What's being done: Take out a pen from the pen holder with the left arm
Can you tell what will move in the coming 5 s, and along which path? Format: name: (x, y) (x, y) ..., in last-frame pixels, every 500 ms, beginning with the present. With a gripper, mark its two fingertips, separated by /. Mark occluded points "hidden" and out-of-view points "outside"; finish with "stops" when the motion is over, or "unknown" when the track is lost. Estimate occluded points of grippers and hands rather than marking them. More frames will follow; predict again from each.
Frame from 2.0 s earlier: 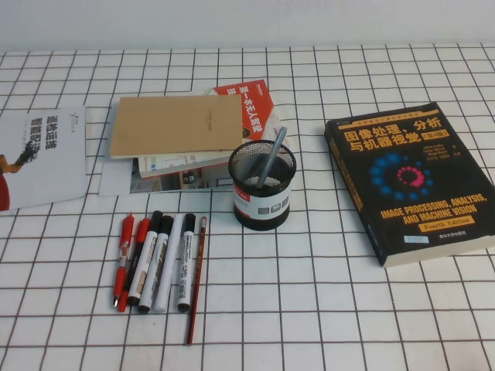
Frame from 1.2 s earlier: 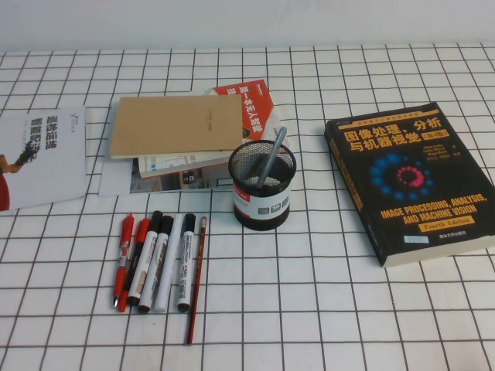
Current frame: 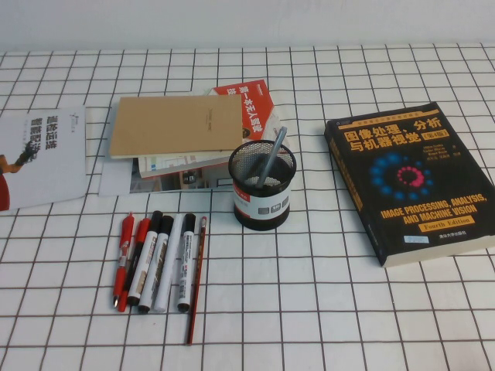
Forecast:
black robot gripper: outside outside outside (177, 122)/(143, 111) (267, 133)/(235, 120) (292, 137)/(261, 122) (287, 133)/(269, 124) (279, 129)/(273, 126) (275, 111)/(270, 108) (270, 68)/(260, 63) (293, 127)/(263, 114)

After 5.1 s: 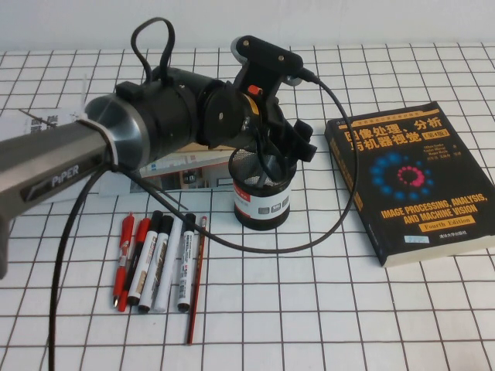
translucent gray pen: (267, 168) (266, 161) (264, 154) (241, 108) (113, 166) (142, 240) (167, 258) (179, 266) stops
black robot gripper: (297, 139)/(264, 124) (291, 130)/(268, 120) (285, 122)/(273, 116) (265, 70)/(256, 66) (146, 128)/(138, 122) (161, 194)/(152, 192) (183, 218)/(174, 216) (198, 222)/(167, 217) (133, 138)/(87, 130) (67, 250)/(17, 240) outside

